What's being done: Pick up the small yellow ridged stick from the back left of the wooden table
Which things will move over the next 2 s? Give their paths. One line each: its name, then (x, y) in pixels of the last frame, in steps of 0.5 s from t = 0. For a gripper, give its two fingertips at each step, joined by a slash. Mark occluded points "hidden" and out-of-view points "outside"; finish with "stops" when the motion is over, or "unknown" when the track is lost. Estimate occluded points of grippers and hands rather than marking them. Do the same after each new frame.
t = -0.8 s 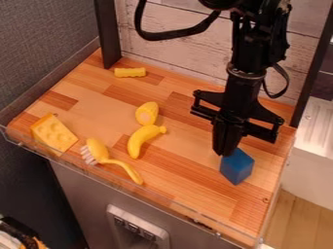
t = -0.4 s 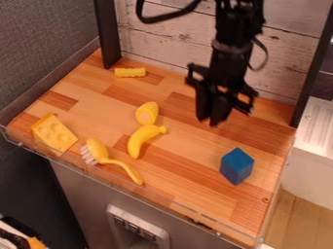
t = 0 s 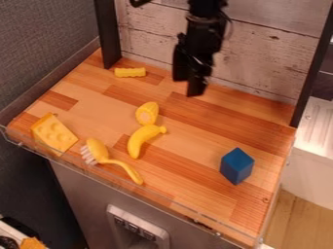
black robot gripper: (180, 80)/(195, 95) (153, 71)/(159, 83) (133, 69)/(135, 78) (131, 75)/(134, 84) (132, 78)/(136, 87)

